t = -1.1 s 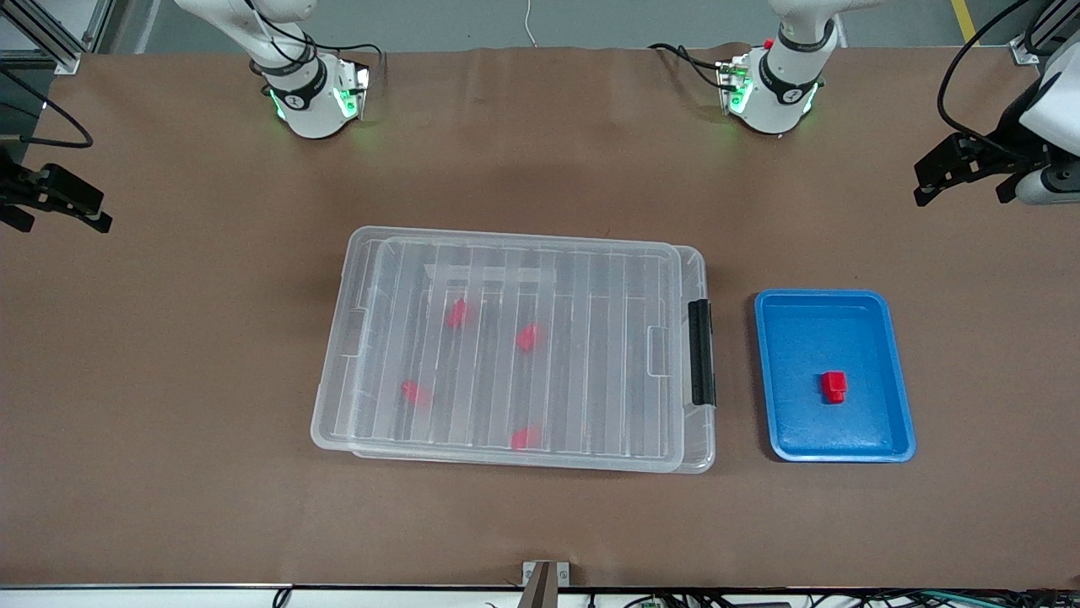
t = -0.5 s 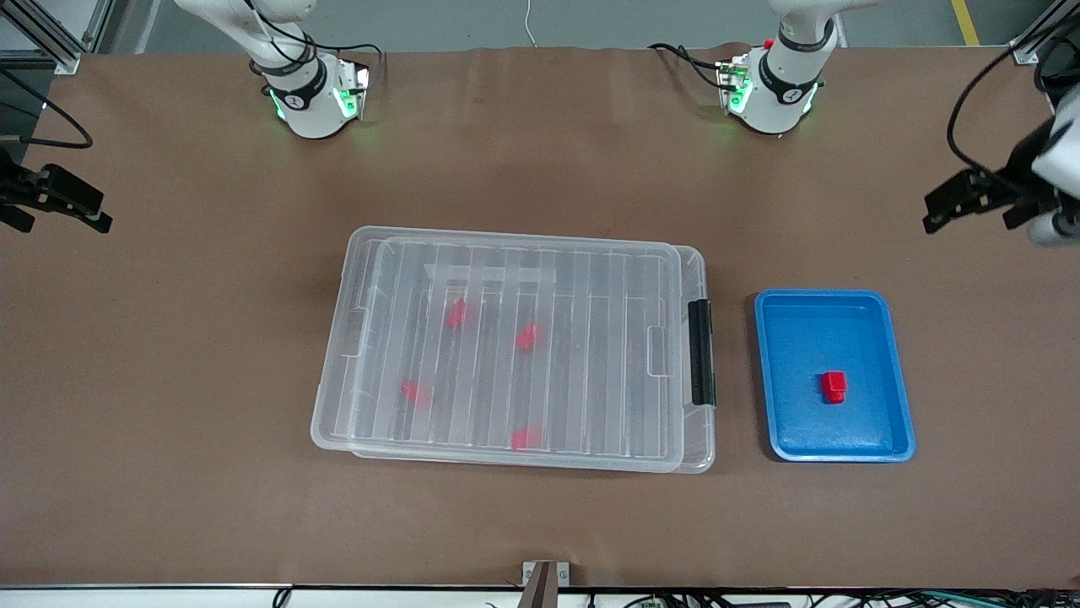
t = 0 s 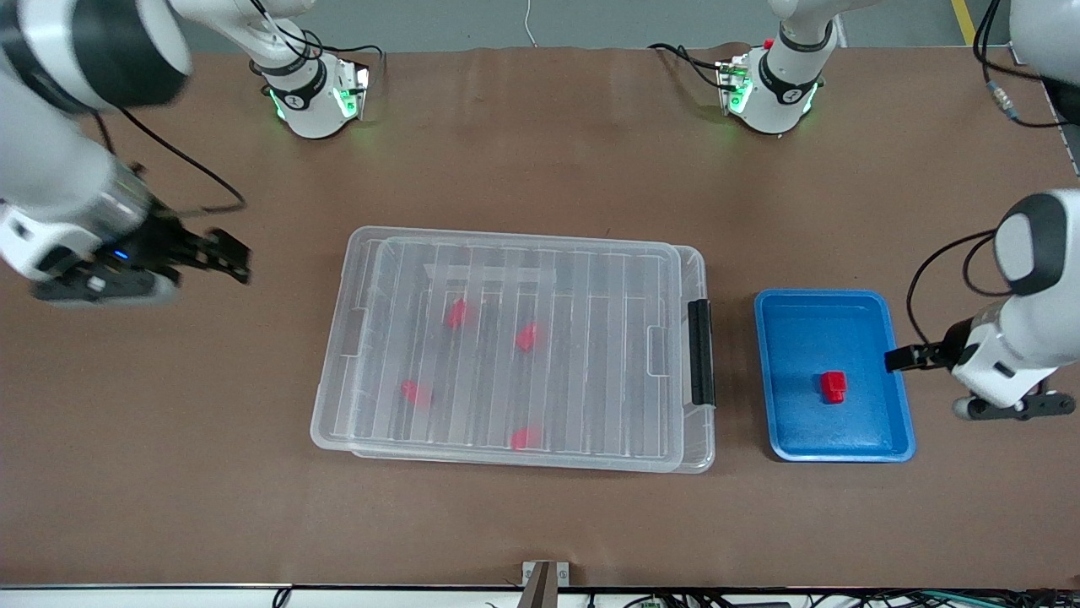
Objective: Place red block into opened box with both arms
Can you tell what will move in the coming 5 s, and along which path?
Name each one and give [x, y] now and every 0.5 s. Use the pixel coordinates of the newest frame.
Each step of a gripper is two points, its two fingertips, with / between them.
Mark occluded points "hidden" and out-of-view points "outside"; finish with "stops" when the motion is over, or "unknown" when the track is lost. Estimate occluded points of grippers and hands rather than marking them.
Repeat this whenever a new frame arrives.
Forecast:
clear plastic lid: [506, 348] [506, 348] [506, 348] [500, 348] [458, 346] [415, 345] [393, 345] stops
robot's left gripper: [892, 365]/[948, 360] [837, 390]/[882, 384] [823, 387]/[854, 382] [826, 391]/[842, 389] [818, 388]/[838, 385] [697, 347]/[717, 342] [622, 338]/[641, 334] [616, 352]/[633, 351] [612, 356]/[630, 356] [600, 364]/[647, 366] [625, 352]/[680, 352]
robot's right gripper: [180, 281]/[244, 277] [295, 341]/[350, 337] [295, 344]/[348, 339] [291, 350]/[344, 345] [242, 352]/[296, 348] [173, 350]/[228, 348] [88, 335]/[157, 336] outside/[52, 198] [13, 216]/[80, 222] [23, 216]/[92, 220] [19, 215]/[88, 219]

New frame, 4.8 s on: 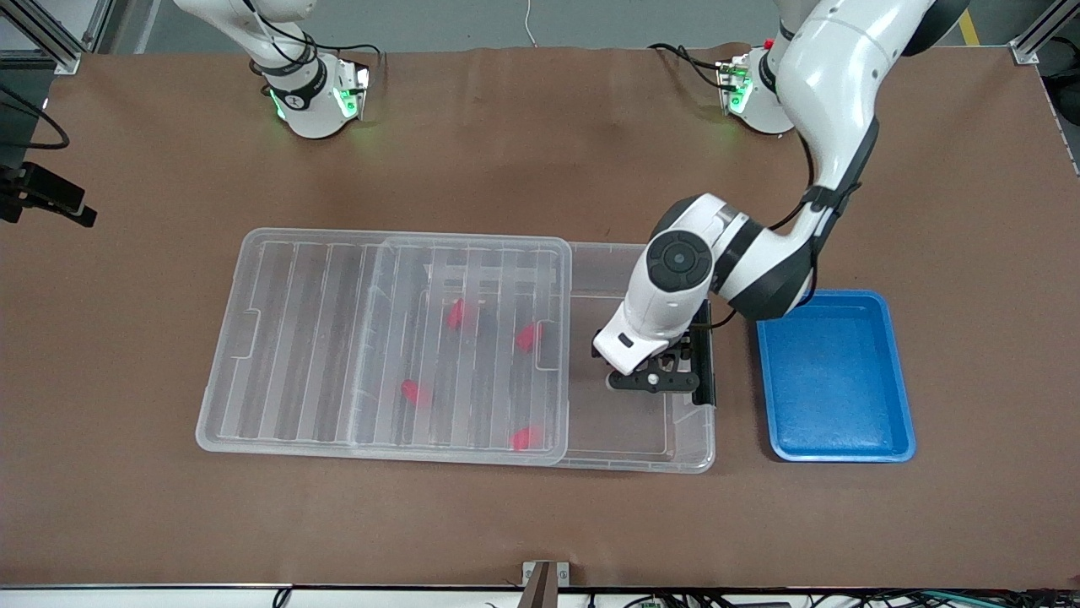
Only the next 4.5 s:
clear plastic lid: [393, 345] [393, 345] [393, 345] [393, 345] [393, 345] [428, 346] [466, 347] [501, 348] stops
robot's left gripper: [610, 359]/[662, 360] [687, 341]/[749, 335] [809, 301]/[878, 283] [889, 249]/[963, 237] [922, 214]/[998, 209] [906, 209]/[983, 208] [909, 209]/[985, 209] [908, 207]/[985, 208] [910, 202]/[988, 202] [915, 201]/[993, 201]
robot's right gripper: [20, 216]/[90, 220] [18, 215]/[88, 219] [40, 244]/[80, 240] [157, 319]/[157, 318] [203, 330]/[203, 329] [255, 331]/[256, 331] [313, 326]/[314, 326] [316, 330]/[324, 327] [152, 322]/[204, 317] [21, 212]/[89, 212]

